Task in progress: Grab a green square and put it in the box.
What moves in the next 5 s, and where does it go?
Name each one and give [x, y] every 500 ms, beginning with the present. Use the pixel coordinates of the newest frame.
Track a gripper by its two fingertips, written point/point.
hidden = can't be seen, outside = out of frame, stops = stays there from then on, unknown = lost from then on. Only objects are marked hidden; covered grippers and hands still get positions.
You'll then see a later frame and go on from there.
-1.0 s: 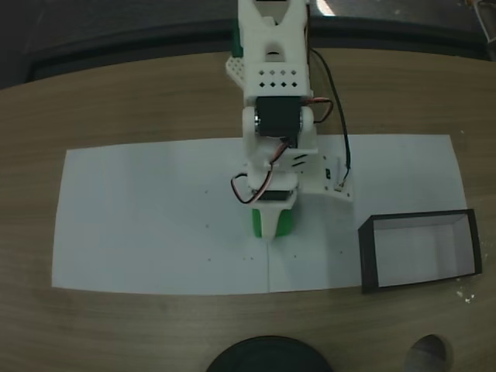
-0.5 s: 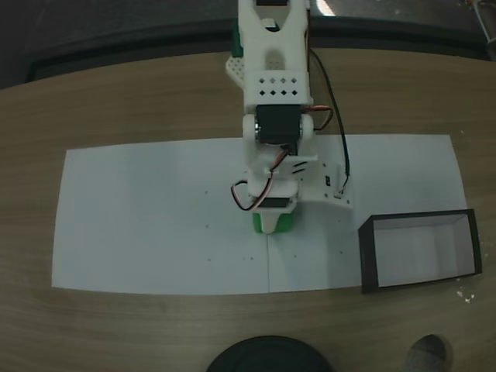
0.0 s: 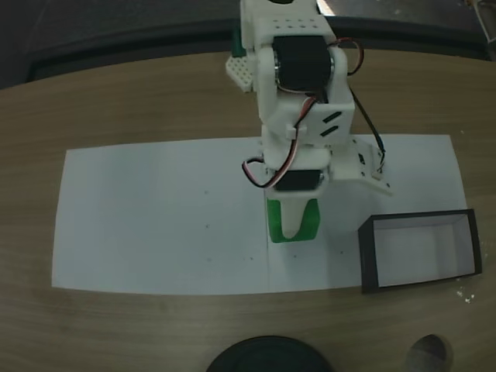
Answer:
green cube: [293, 217] [423, 187] [414, 212] [405, 237] [395, 263] stops
white robot gripper: [289, 236]/[288, 198] [439, 202]/[405, 174] [432, 205]/[407, 182] [426, 207]/[409, 191] [419, 209]/[411, 199] [312, 61]/[309, 57] [268, 54]/[268, 53] [268, 77]/[268, 74] [269, 126]/[269, 122] [268, 153]/[268, 148] [268, 147]/[268, 143]

